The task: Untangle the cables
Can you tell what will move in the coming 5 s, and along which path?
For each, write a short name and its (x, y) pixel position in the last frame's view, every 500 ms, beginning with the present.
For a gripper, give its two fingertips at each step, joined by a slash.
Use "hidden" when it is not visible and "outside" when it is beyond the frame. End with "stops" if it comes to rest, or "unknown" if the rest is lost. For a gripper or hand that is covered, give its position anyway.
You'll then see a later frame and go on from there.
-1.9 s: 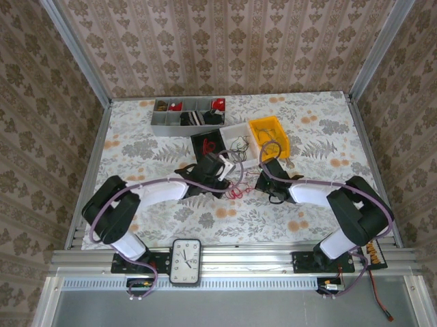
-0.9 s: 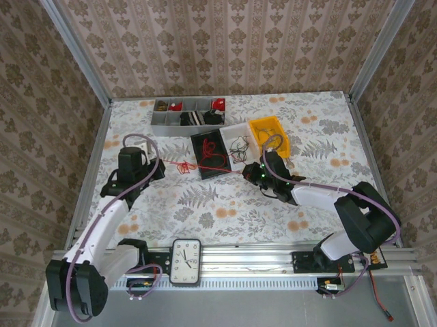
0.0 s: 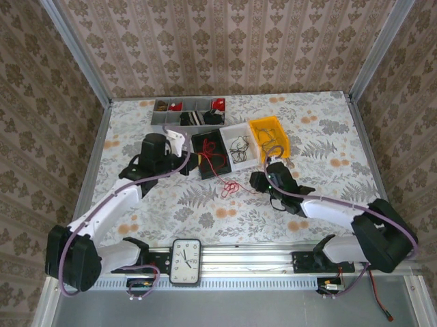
red cable: (228, 184) (228, 187) (229, 188) (227, 183) (212, 168) (198, 152) (192, 149) (200, 155) (209, 162) (218, 170) (223, 176)
robot's left gripper: (200, 157)/(200, 157) (207, 169)/(207, 169) (206, 168)/(206, 168) (182, 162)/(182, 162) (122, 146)/(122, 146) (120, 146)/(120, 146) (121, 149)/(121, 149) (149, 142)/(149, 142) (180, 150)/(180, 150) (185, 154)/(185, 154) (190, 157)/(190, 157)
robot's right gripper: (252, 176)/(258, 177) (235, 185)/(243, 184) (237, 193)/(242, 192) (249, 185)/(249, 185) (270, 185)/(270, 185) (237, 161)/(237, 161) (215, 148)/(224, 149) (230, 164)/(239, 165) (263, 166)/(272, 171) (264, 177)/(272, 181) (260, 178)/(266, 181)

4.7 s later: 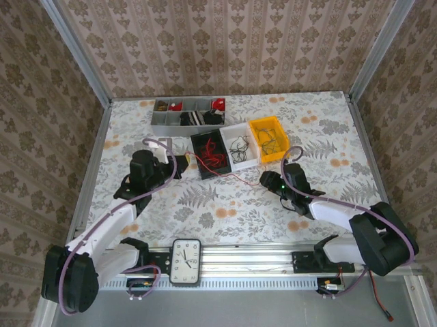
red cable: (223, 174) (223, 177) (224, 180) (223, 185) (223, 181) (230, 183) (230, 184) (232, 181) (232, 176) (229, 172) (227, 169)
robot's left gripper: (187, 157)/(188, 157) (191, 157)/(191, 157) (192, 159)/(192, 159) (210, 168)/(210, 168) (226, 163)/(226, 163) (227, 176)/(227, 177) (230, 179)/(231, 179) (227, 165)/(227, 165) (225, 163)/(225, 163) (223, 162)/(223, 162) (218, 156)/(218, 156)
robot's right gripper: (262, 176)/(269, 180) (260, 181)/(265, 184) (262, 182)/(262, 182) (237, 173)/(237, 173) (226, 168)/(226, 168) (228, 162)/(228, 162) (225, 153)/(225, 153) (223, 154)/(223, 154) (222, 156)/(226, 157) (224, 162)/(228, 163) (225, 182)/(228, 181)

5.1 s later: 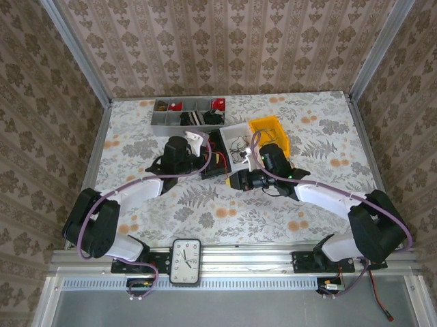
red cable: (227, 169) (234, 167) (236, 154) (235, 155) (233, 154) (231, 153) (229, 150) (225, 148) (221, 149) (216, 147) (212, 145)
robot's left gripper: (217, 156)/(217, 156) (220, 163)/(220, 163) (234, 166)/(234, 166) (224, 161)/(233, 167) (215, 155)/(222, 160) (221, 155)/(235, 164) (225, 150)/(233, 153) (219, 146)/(220, 147) (219, 145)/(219, 145) (208, 130)/(209, 130) (202, 140)/(202, 140)
robot's right gripper: (226, 182)/(228, 182) (229, 155)/(229, 155) (231, 133)/(231, 133) (231, 135)/(231, 135) (227, 137)/(227, 137) (225, 138)/(225, 138) (226, 135)/(226, 135) (238, 146)/(238, 146) (230, 148)/(230, 148) (228, 151)/(232, 154) (249, 151)/(254, 154)

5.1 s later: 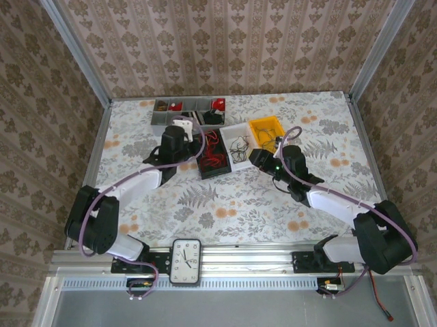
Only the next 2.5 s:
robot's left gripper: (204, 138)/(205, 138) (213, 144)/(213, 144) (211, 145)/(218, 145) (199, 126)/(217, 127) (116, 165)/(141, 159) (126, 154)/(149, 152)
robot's right gripper: (250, 153)/(256, 156) (254, 157)/(260, 160) (256, 158)/(263, 160) (260, 157)/(267, 160) (295, 151)/(320, 156) (297, 152)/(320, 154)

